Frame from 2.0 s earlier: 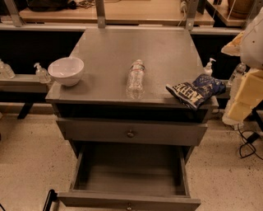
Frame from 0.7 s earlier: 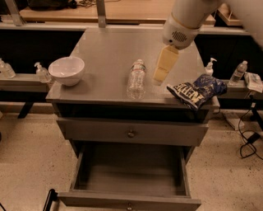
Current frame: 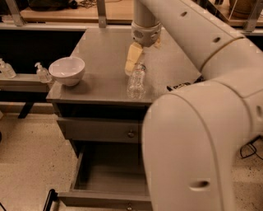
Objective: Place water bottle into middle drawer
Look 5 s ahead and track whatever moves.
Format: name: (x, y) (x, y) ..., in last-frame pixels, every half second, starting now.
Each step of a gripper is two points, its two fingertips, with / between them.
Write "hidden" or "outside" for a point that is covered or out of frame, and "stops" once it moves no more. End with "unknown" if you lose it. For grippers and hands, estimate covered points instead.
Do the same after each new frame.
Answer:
clear plastic water bottle: (136, 79) (136, 79) (136, 79) (136, 79) (136, 79) (138, 77) (145, 68) (139, 67) (133, 65) (130, 62) (133, 58)
robot gripper with yellow fingers: (128, 74)/(158, 48) (115, 69)/(156, 51) (113, 70)/(156, 58) (115, 73)/(156, 66) (118, 77)/(156, 75) (127, 81)/(149, 78) (134, 74)/(153, 69) (128, 72)/(141, 66) (122, 71)/(130, 62) (119, 68)/(123, 59) (122, 63)/(127, 54)

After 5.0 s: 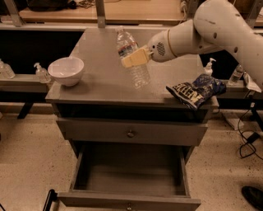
clear plastic water bottle: (133, 58) (131, 56) (138, 62) (153, 77) (175, 92) (179, 97) (180, 110) (175, 136) (171, 162) (166, 178) (160, 175)
blue chip bag: (198, 91) (198, 91) (198, 91) (199, 91) (201, 90) (204, 88) (205, 86) (204, 88) (203, 90) stops
robot gripper with yellow fingers: (122, 63)/(127, 54) (122, 62)/(127, 52) (129, 70)/(134, 57) (147, 88)/(151, 69) (168, 105)/(174, 83) (172, 109)/(179, 88) (172, 121)/(180, 101) (168, 146)/(176, 126) (163, 172)/(172, 151) (158, 188)/(167, 168) (152, 183)/(162, 166)

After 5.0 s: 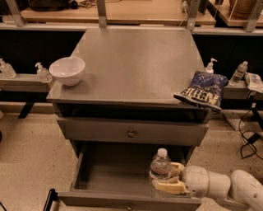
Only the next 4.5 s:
clear plastic water bottle: (160, 175) (154, 174) (151, 172) (150, 170) (150, 169) (149, 172) (147, 175) (142, 177) (131, 181) (123, 183)
robot gripper with yellow fingers: (152, 183)/(162, 166) (148, 182)/(155, 165) (145, 180)/(152, 164) (144, 178)/(151, 163) (145, 177)/(151, 162) (144, 180)/(149, 165) (143, 184)/(146, 168) (143, 187)/(146, 167) (145, 194)/(147, 162) (147, 199)/(148, 159)

